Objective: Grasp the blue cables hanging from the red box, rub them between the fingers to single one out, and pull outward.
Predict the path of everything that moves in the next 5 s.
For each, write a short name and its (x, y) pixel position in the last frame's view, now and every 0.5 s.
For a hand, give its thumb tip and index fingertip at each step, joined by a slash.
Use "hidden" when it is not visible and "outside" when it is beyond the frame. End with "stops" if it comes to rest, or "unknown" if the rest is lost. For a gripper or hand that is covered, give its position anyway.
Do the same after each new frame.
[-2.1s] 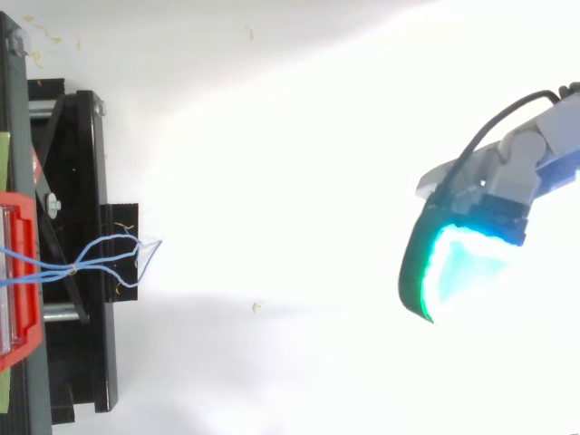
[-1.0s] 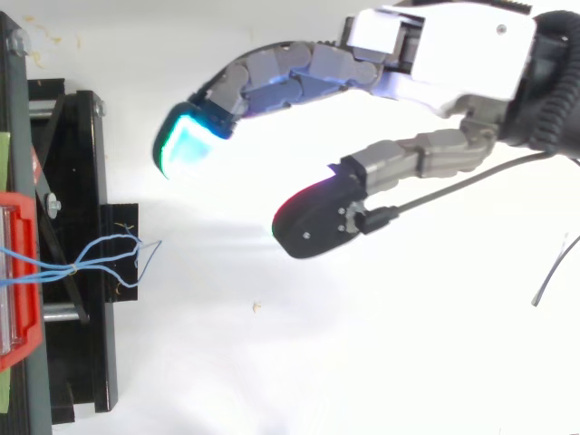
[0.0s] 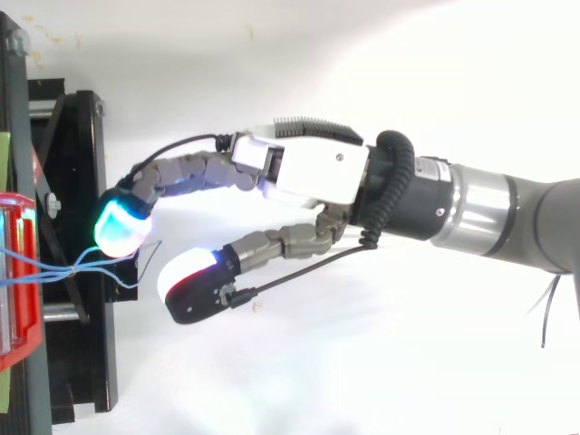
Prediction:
bundle of blue cables: (80, 266) (85, 278) (86, 276) (80, 263) (84, 270) (98, 287) (97, 306) (90, 315) (105, 314) (123, 323) (131, 328)
robot hand with glowing fingertips: (164, 284)/(120, 249) (153, 311)/(98, 282) (149, 286)/(93, 260) (148, 236)/(97, 208) (140, 273)/(90, 241) (139, 314)/(103, 290) (123, 344)/(97, 328) (105, 345)/(86, 337) (126, 335)/(115, 335) (162, 346)/(148, 337) (173, 354)/(159, 340)

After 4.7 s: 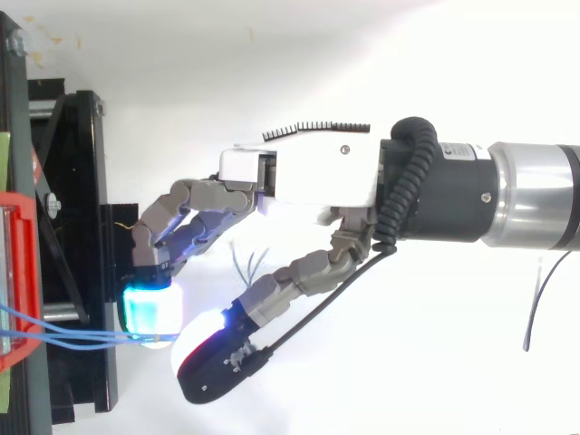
bundle of blue cables: (134, 326) (129, 330) (118, 323) (113, 325) (115, 333) (119, 337) (125, 339) (127, 341) (124, 342) stops
robot hand with glowing fingertips: (177, 354)/(157, 337) (171, 354)/(161, 343) (158, 343)/(152, 342) (138, 353)/(133, 349) (135, 365)/(128, 356) (145, 372)/(136, 360) (156, 381)/(143, 364) (160, 386)/(147, 367) (154, 384)/(144, 368) (148, 382)/(142, 369) (147, 382)/(142, 370)

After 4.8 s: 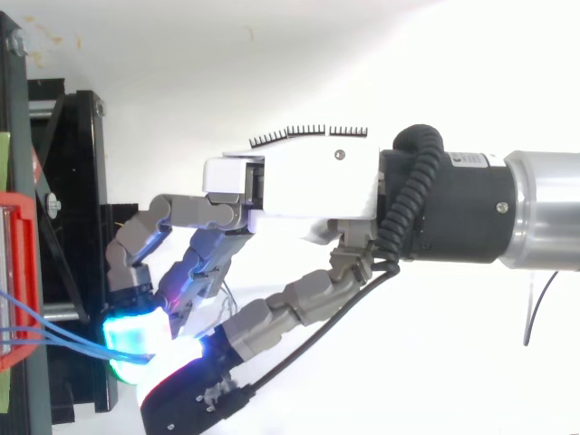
robot hand with glowing fingertips: (144, 381)/(140, 370) (152, 384)/(143, 370) (160, 387)/(147, 370) (169, 390)/(150, 370) (145, 371)/(145, 368) (128, 358)/(143, 366) (136, 365)/(144, 367) (144, 373)/(146, 368) (152, 379)/(147, 368) (160, 384)/(148, 368) (158, 377)/(151, 364)

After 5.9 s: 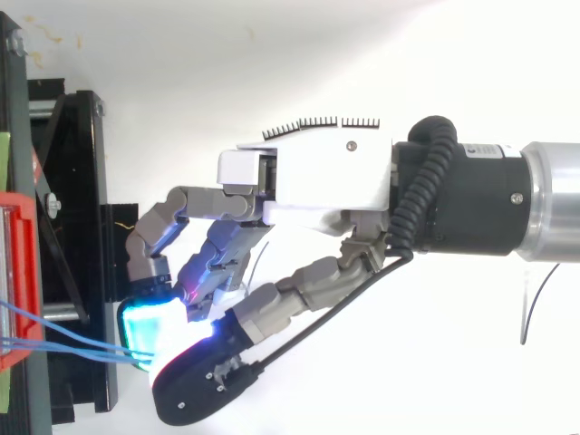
bundle of blue cables: (132, 340) (129, 347) (128, 349) (129, 352) (129, 352) (128, 352) (128, 352) (128, 353) (129, 351) (128, 346) (127, 340)
robot hand with glowing fingertips: (155, 364)/(156, 358) (164, 367)/(159, 357) (161, 369)/(164, 362) (179, 380)/(169, 365) (179, 380)/(167, 365) (178, 380)/(164, 365) (178, 380)/(163, 366) (183, 382)/(166, 367) (185, 380)/(168, 367) (174, 372)/(166, 365) (162, 364)/(164, 363)

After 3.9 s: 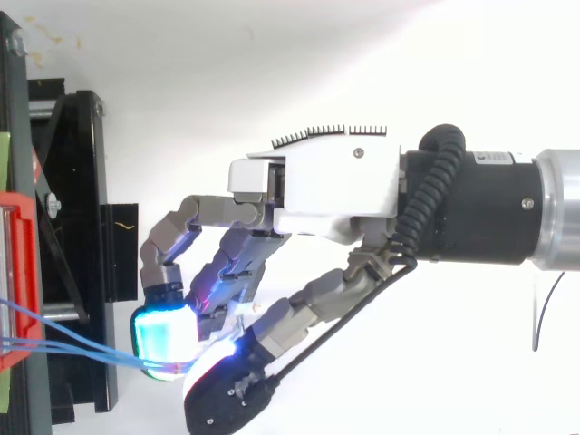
bundle of blue cables: (130, 353) (128, 347) (127, 342) (126, 338) (127, 338) (129, 342) (126, 343) (120, 340) (118, 338) (122, 339) (126, 340)
robot hand with glowing fingertips: (188, 382)/(169, 367) (176, 373)/(167, 365) (164, 365)/(165, 364) (150, 353)/(164, 362) (151, 353)/(166, 363) (153, 372)/(157, 369) (141, 373)/(146, 368) (125, 363)/(139, 362) (119, 359)/(135, 359) (127, 366)/(137, 362) (134, 372)/(139, 364)

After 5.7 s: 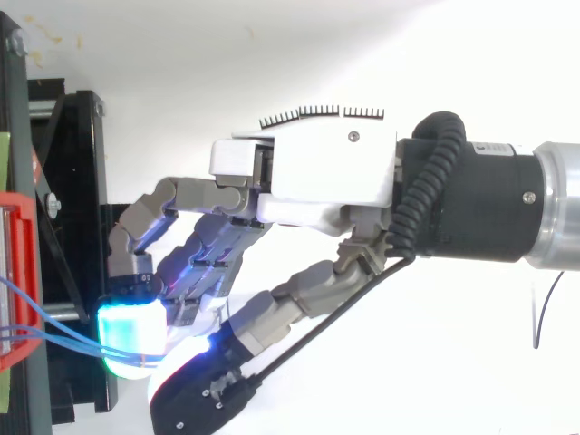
bundle of blue cables: (119, 344) (121, 342) (130, 336) (128, 342) (125, 348) (124, 352) (125, 356) (126, 361) stops
robot hand with glowing fingertips: (155, 382)/(136, 365) (134, 372)/(140, 365) (149, 370)/(153, 357) (160, 368)/(150, 357) (171, 366)/(146, 358) (154, 376)/(129, 362) (147, 386)/(130, 369) (159, 390)/(150, 377) (161, 386)/(158, 381) (157, 376)/(156, 379) (153, 366)/(155, 377)

